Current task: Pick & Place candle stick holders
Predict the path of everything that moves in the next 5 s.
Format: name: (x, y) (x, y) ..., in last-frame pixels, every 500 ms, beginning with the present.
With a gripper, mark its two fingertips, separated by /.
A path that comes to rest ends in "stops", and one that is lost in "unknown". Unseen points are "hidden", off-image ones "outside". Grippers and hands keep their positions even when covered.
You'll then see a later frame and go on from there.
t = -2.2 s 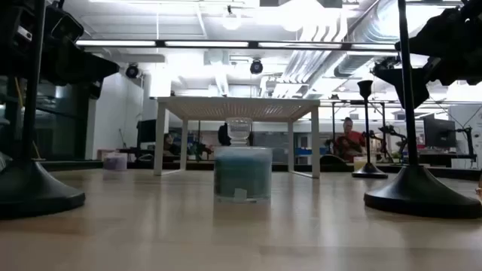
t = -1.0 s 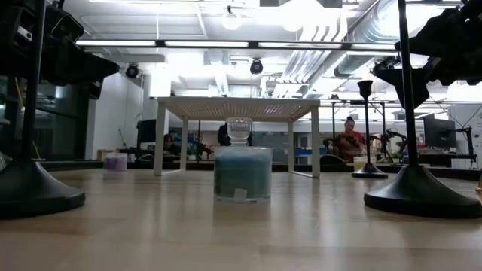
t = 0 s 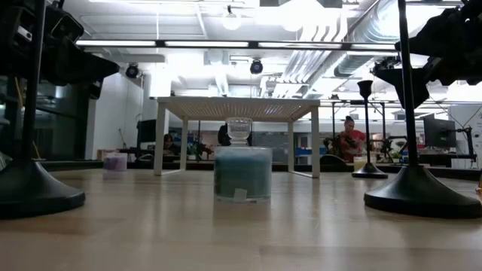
robot's left gripper: (118, 72)/(118, 72) (118, 72)/(118, 72) (117, 68)/(117, 68) (122, 67)/(118, 61) (110, 40)/(100, 24) (99, 29)/(96, 9) (54, 51)/(61, 41) (25, 60)/(27, 50) (6, 59)/outside (11, 68)/outside (10, 91)/outside

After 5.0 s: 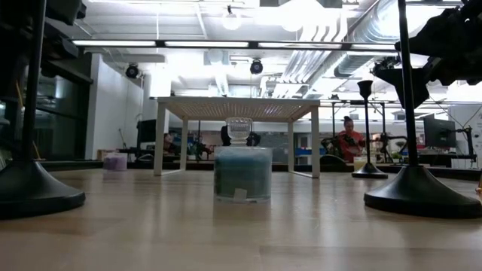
ribbed glass candlestick holder: (1, 154) (1, 154) (1, 152) (1, 151) hidden hidden hidden hidden hidden (130, 47) (156, 64)
robot's left gripper: (10, 91)/outside (20, 97)/outside (25, 111)/outside (21, 111)/outside (9, 119)/outside outside outside outside (51, 29)/(52, 27) (118, 33)/(119, 32) (169, 44)/(170, 43)

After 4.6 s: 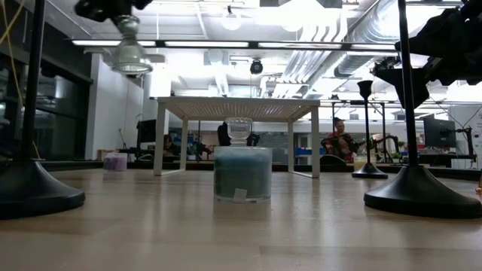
ribbed glass candlestick holder: (130, 47) (163, 69) (192, 87) (204, 87) (207, 87) (205, 86) (200, 90) (201, 94) (203, 96) stops
robot's left gripper: (128, 34)/(130, 33) (174, 50)/(175, 49) (187, 76)/(188, 75) (196, 76)/(197, 75) (200, 75)/(201, 74) (198, 75)/(199, 75) (194, 75)/(195, 75) (198, 82)/(199, 82) (198, 85)/(200, 84) stops

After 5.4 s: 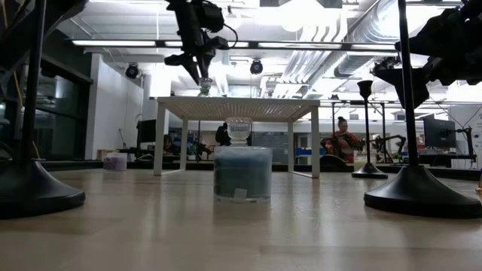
robot's left gripper: (197, 84)/(203, 83) (195, 77)/(201, 75) (192, 49)/(197, 46) (202, 38)/(206, 34) (200, 70)/(202, 66) (218, 109)/(222, 106) (233, 118)/(237, 115) (230, 129)/(234, 126) (233, 125)/(233, 125) stops

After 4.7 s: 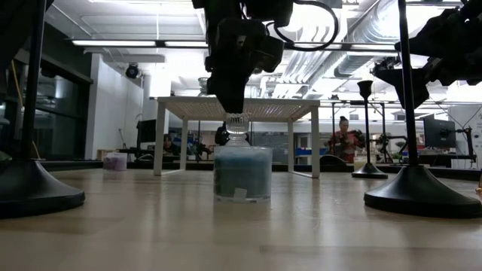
robot's left gripper: (234, 123)/(234, 123) (235, 124)/(235, 124) (229, 124)/(230, 124) (230, 125)/(230, 125) (231, 130)/(232, 129) (231, 127)/(232, 125) (226, 86)/(230, 83) (210, 80)/(221, 79) (218, 104)/(233, 102) (218, 129)/(247, 127) (217, 135)/(246, 135)

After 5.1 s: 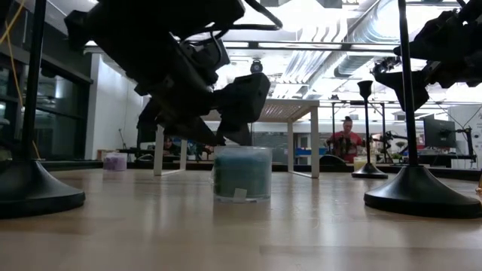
ribbed glass candlestick holder: (233, 154) (233, 154) (233, 154) (233, 154) (232, 154) (230, 146) (230, 127) (230, 108) (240, 70) (255, 40) (248, 50)
robot's left gripper: (218, 139)/(247, 139) (219, 140)/(247, 143) (219, 136)/(247, 139) (219, 138)/(247, 140) (219, 140)/(247, 141) (226, 140)/(239, 141) (227, 139)/(239, 140) (229, 112)/(241, 112) (238, 60)/(250, 57) (255, 31)/(265, 28) (243, 50)/(252, 49)

